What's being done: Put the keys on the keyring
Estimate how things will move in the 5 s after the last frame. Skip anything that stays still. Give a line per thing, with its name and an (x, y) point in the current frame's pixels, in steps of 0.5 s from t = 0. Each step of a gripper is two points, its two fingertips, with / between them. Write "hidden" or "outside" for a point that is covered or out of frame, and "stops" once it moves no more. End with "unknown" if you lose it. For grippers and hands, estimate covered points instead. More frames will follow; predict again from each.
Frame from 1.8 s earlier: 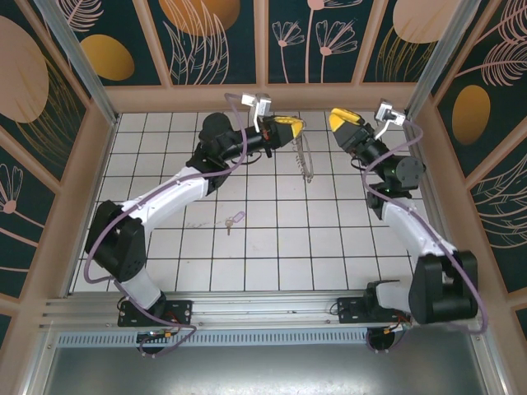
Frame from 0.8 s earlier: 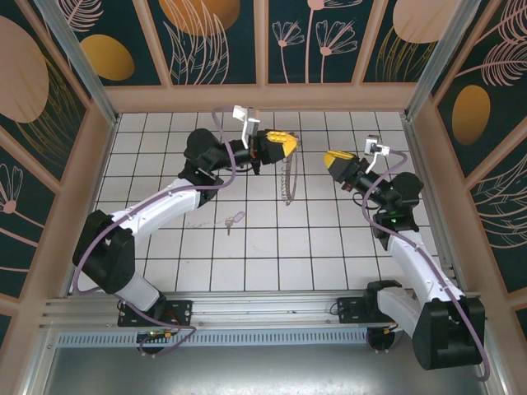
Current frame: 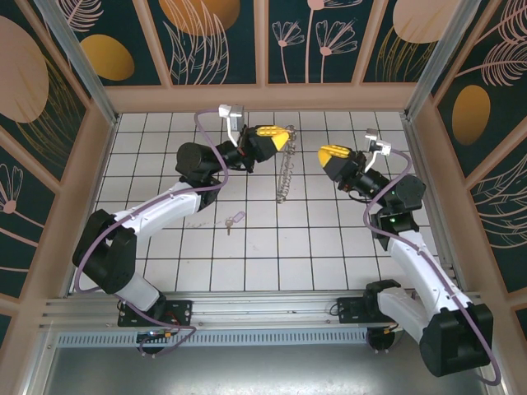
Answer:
large metal keyring with small rings: (287, 164) (295, 155) (291, 170) (299, 166) (299, 168) (297, 170) (296, 170) (298, 167) (301, 165) (303, 156) (299, 155)
robot's left gripper: (286, 133)/(286, 134) (297, 131)/(297, 131) (296, 140)/(297, 140) (298, 140)/(299, 140) (300, 138)/(300, 139) (301, 138)/(301, 138) (302, 138)/(302, 139) (290, 129)/(294, 137) (287, 123)/(289, 128) (298, 131)/(299, 135) (300, 131)/(300, 135)
robot's right gripper: (320, 151)/(322, 148) (315, 148)/(316, 145) (315, 147)/(315, 145) (320, 139)/(319, 136) (311, 142)/(310, 139) (307, 143)/(306, 140) (307, 139)/(306, 138) (311, 136)/(311, 136) (313, 133)/(313, 133) (309, 130)/(309, 130) (308, 130)/(308, 130)

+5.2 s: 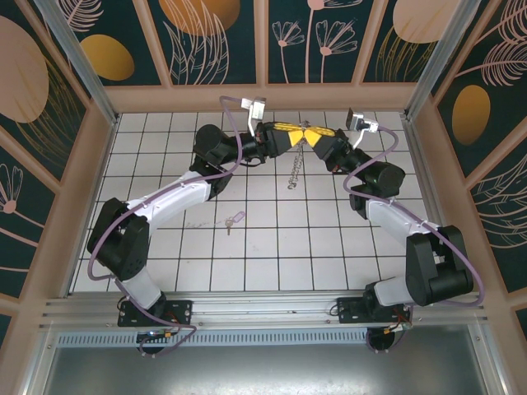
large metal keyring with small rings: (298, 155) (300, 160) (308, 160) (305, 171) (294, 155) (280, 137) (263, 125) (249, 118) (242, 114) (238, 118) (243, 116)
robot's left gripper: (301, 131)/(301, 133) (306, 134)/(306, 135) (305, 136)/(305, 136) (305, 144)/(305, 144) (297, 133)/(298, 134) (269, 108)/(269, 109) (250, 94)/(250, 95) (237, 86)/(237, 86) stops
robot's right gripper: (307, 130)/(307, 130) (320, 128)/(320, 123) (318, 140)/(319, 134) (314, 143)/(315, 139) (312, 161)/(313, 154) (289, 189)/(294, 186) (254, 202)/(260, 200) (236, 214)/(242, 210) (230, 219)/(236, 215) (229, 222)/(234, 218) (231, 221)/(231, 221)

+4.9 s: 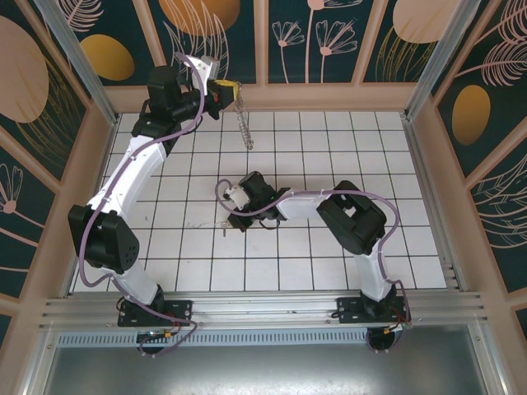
large metal keyring with small rings: (243, 117) (244, 117) (242, 131) (241, 140) (243, 139) (245, 138) (245, 136) (244, 137) (246, 138) (245, 139) (250, 144)
key with purple tag: (229, 225) (256, 215) (286, 207) (296, 204) (299, 205) (301, 206) (301, 206) (301, 206) (301, 204) (300, 202) hidden
robot's left gripper: (234, 86)/(235, 86) (235, 87)/(235, 87) (236, 104)/(236, 105) (236, 112)/(236, 112) (236, 109)/(237, 109) (237, 110)/(237, 111) stops
robot's right gripper: (231, 221)/(231, 221) (257, 211)/(257, 211) (289, 200)/(289, 200) (306, 200)/(306, 200) (308, 202)/(308, 202) (307, 192)/(314, 195) (306, 195)/(313, 198) (303, 200)/(308, 202) (306, 202)/(307, 203) (307, 201)/(307, 201) (303, 169)/(303, 169)

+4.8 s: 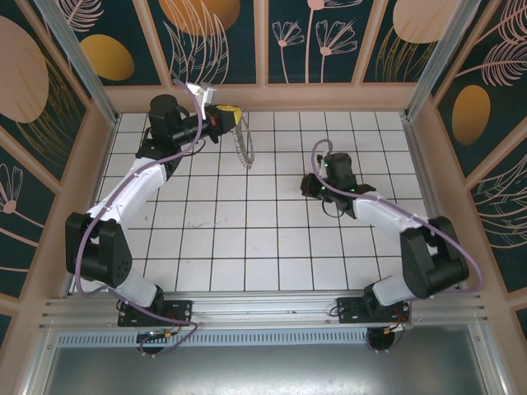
large metal keyring with small rings: (244, 140) (259, 150) (273, 160) (284, 167) (286, 170) (289, 172) (296, 170) (300, 165) (295, 169) (292, 173) (297, 169)
robot's left gripper: (238, 112)/(239, 112) (241, 118)/(241, 118) (270, 136)/(270, 136) (292, 139)/(293, 140) (295, 139)/(295, 140) (298, 144)/(298, 144) stops
robot's right gripper: (304, 184)/(304, 184) (305, 167)/(305, 167) (308, 159)/(308, 159) (311, 151)/(311, 151) (311, 146)/(311, 146) (303, 142)/(303, 142) (305, 144)/(305, 144) (306, 151)/(306, 151) stops

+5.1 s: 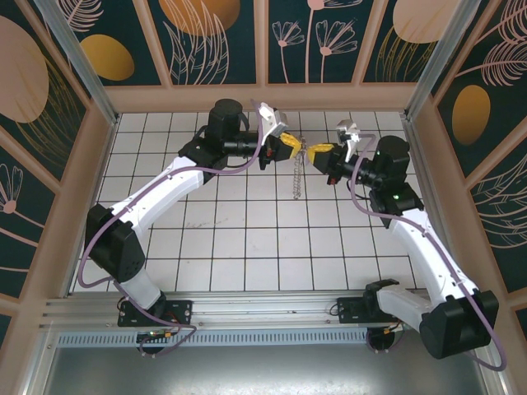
robot's right gripper: (308, 150)/(308, 150) (310, 151)/(310, 151) (307, 152)/(307, 152) (305, 150)/(305, 150) (305, 148)/(305, 148) (306, 149)/(306, 149) (304, 153)/(304, 153) (304, 155)/(304, 155) (307, 154)/(307, 154) (305, 156)/(305, 155) (325, 146)/(328, 142)

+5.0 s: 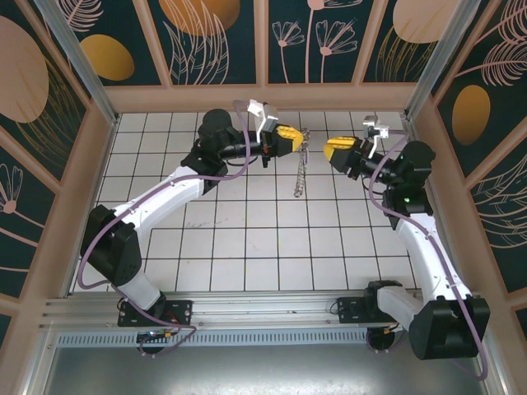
large metal keyring with small rings: (301, 163) (302, 162) (294, 160) (296, 152) (299, 150) (298, 152) (297, 157) (297, 157) (296, 155) (295, 159) (290, 163)
key with purple tag: (304, 147) (307, 149) (302, 142) (303, 137) (302, 136) (303, 137) (303, 139) (304, 140) (306, 140) (304, 146) (294, 151)
robot's left gripper: (301, 137)/(301, 137) (303, 136)/(303, 137) (300, 129)/(300, 129) (299, 124)/(299, 124) (298, 123)/(298, 124) (298, 123)/(298, 124) (299, 124)/(299, 124) (299, 124)/(299, 125) (298, 122)/(299, 126) (273, 109)/(281, 120) (282, 125)/(286, 134)
robot's right gripper: (325, 146)/(328, 142) (329, 131)/(334, 126) (326, 122)/(329, 117) (311, 123)/(312, 119) (312, 123)/(314, 118) (309, 124)/(310, 120) (305, 123)/(306, 122) (304, 126)/(305, 125) (305, 126)/(305, 126) (301, 132)/(301, 132) (294, 140)/(294, 140)

